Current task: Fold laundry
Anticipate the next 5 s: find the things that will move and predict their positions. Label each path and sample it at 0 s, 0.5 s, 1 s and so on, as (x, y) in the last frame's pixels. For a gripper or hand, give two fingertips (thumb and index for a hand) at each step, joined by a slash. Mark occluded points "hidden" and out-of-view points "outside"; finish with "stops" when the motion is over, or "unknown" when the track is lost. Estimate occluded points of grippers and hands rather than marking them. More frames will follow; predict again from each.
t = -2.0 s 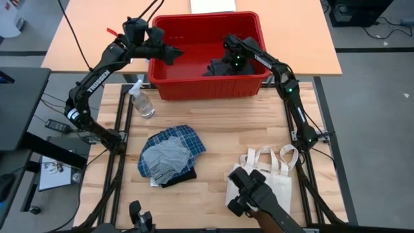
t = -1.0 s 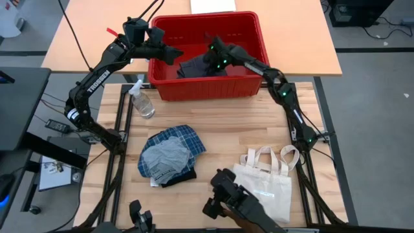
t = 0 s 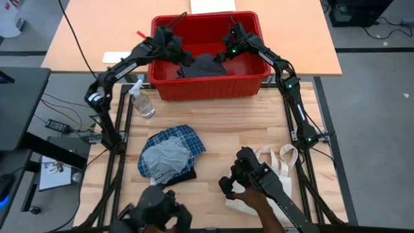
dark gray folded garment: (201, 69) (201, 69) (201, 69) (200, 66) (199, 64) (194, 67) (188, 75) (181, 83) (167, 115) (163, 135) (165, 143)
hand on the left: (176, 227)/(167, 219) (179, 214)/(166, 205) (179, 215)/(166, 205) (162, 214)/(150, 205) (145, 213)/(133, 204) outside outside outside outside outside outside
hand on the right: (233, 195)/(245, 184) (229, 199)/(243, 189) (227, 206)/(239, 194) (228, 203)/(238, 192) (228, 200)/(237, 191) outside outside outside outside outside outside
robot's left gripper: (190, 60)/(195, 61) (187, 68)/(193, 68) (187, 68)/(193, 68) (187, 67)/(192, 67) (173, 37)/(177, 37) (161, 29)/(165, 29) (158, 25)/(163, 29) (150, 29)/(155, 33) (132, 27)/(137, 31) (128, 29)/(133, 32) (131, 36)/(135, 39)
robot's right gripper: (213, 61)/(220, 57) (211, 67)/(221, 63) (210, 75)/(218, 72) (203, 75)/(206, 73) (205, 66)/(205, 66) (204, 49)/(204, 50) (204, 35)/(204, 34) (191, 60)/(190, 60) (171, 104)/(171, 104) (156, 131)/(156, 131) (175, 142)/(178, 140)

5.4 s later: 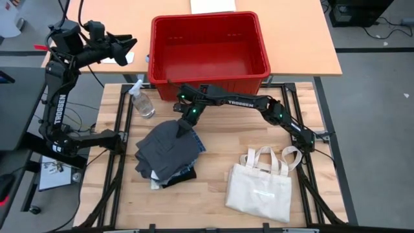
robot's left gripper: (131, 37)/(136, 40) (143, 61)/(146, 65) (147, 66)/(152, 69) (171, 117)/(173, 124) (181, 139)/(182, 144) (183, 150)/(183, 155) (184, 145)/(185, 151) (183, 152)/(183, 158) (186, 152)/(186, 157) (181, 149)/(181, 156) (173, 168)/(173, 174)
robot's right gripper: (177, 138)/(180, 135) (183, 114)/(187, 109) (197, 78)/(203, 74) (200, 73)/(206, 69) (203, 70)/(209, 68) (201, 74)/(207, 72) stops

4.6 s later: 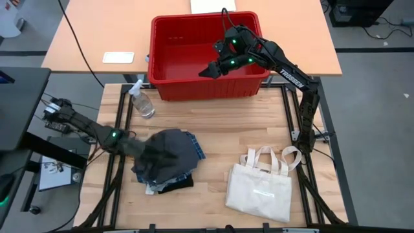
robot's left gripper: (178, 159)/(177, 165) (174, 169)/(173, 175) (175, 172)/(175, 178) (175, 169)/(174, 176) (167, 141)/(167, 147) (165, 128)/(165, 133) (165, 127)/(166, 130) (164, 128)/(164, 131) (162, 128)/(161, 132) (162, 131)/(162, 135) (164, 145)/(166, 148)
robot's right gripper: (199, 75)/(205, 72) (200, 76)/(205, 73) (199, 76)/(205, 74) (192, 104)/(197, 99) (192, 123)/(197, 118) (189, 139)/(192, 135) (190, 137)/(191, 132) (185, 137)/(188, 133) (179, 131)/(184, 131) (187, 153)/(195, 151) (190, 157)/(197, 152)

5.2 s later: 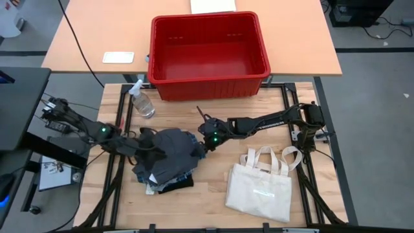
robot's left gripper: (165, 153)/(167, 156) (159, 159)/(161, 163) (158, 161)/(160, 166) (157, 161)/(159, 166) (156, 161)/(159, 166) (156, 161)/(159, 165) (157, 161)/(159, 165) (157, 161)/(159, 165) (157, 161)/(160, 165) (154, 156)/(156, 161) (150, 144)/(153, 150)
robot's right gripper: (190, 156)/(198, 152) (190, 154)/(198, 150) (191, 161)/(200, 156) (179, 154)/(187, 153) (169, 146)/(176, 146) (165, 146)/(172, 146) (166, 146)/(174, 146) (166, 152)/(174, 151) (167, 151)/(172, 150) (170, 150)/(171, 150) (168, 142)/(169, 142)

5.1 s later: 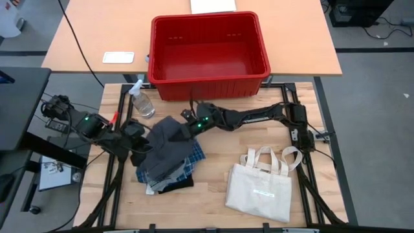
dark gray folded garment: (166, 147) (168, 146) (174, 105) (180, 64) (192, 35) (189, 39) (194, 57) (199, 61) stops
hand on the right: outside outside outside outside outside (210, 200)/(220, 193) (210, 190)/(221, 184) (215, 192)/(229, 186) (216, 195)/(233, 188) (223, 203)/(241, 197) (226, 229)/(245, 223)
robot's left gripper: (150, 142)/(152, 147) (150, 131)/(153, 136) (145, 116)/(149, 120) (144, 114)/(147, 118) (144, 113)/(147, 117) (144, 113)/(147, 117) (144, 113)/(147, 117) (144, 116)/(148, 120) (145, 120)/(148, 124) (144, 120)/(147, 124) (149, 130)/(152, 135)
robot's right gripper: (169, 140)/(169, 140) (169, 137)/(170, 137) (173, 115)/(173, 115) (184, 61)/(184, 61) (199, 28)/(200, 28) (192, 30)/(193, 30) (199, 47)/(201, 48) (204, 57)/(208, 59) (205, 61)/(214, 66) (215, 52)/(226, 56) (206, 51)/(215, 51)

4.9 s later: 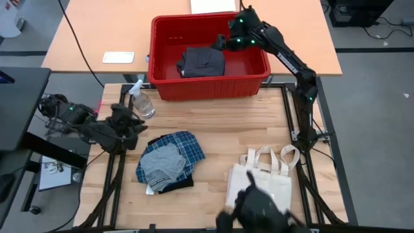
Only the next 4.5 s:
robot's left gripper: (146, 122)/(148, 127) (160, 159)/(161, 163) (160, 161)/(162, 165) (158, 170)/(159, 176) (157, 178)/(158, 183) (158, 175)/(160, 181) stops
robot's right gripper: (210, 47)/(220, 48) (192, 96)/(196, 90) (179, 141)/(182, 135) (172, 154)/(177, 150) (170, 148)/(176, 143) (166, 147)/(173, 142) (163, 157)/(171, 153) (164, 162)/(173, 158) (163, 159)/(172, 156) (168, 159)/(178, 155)

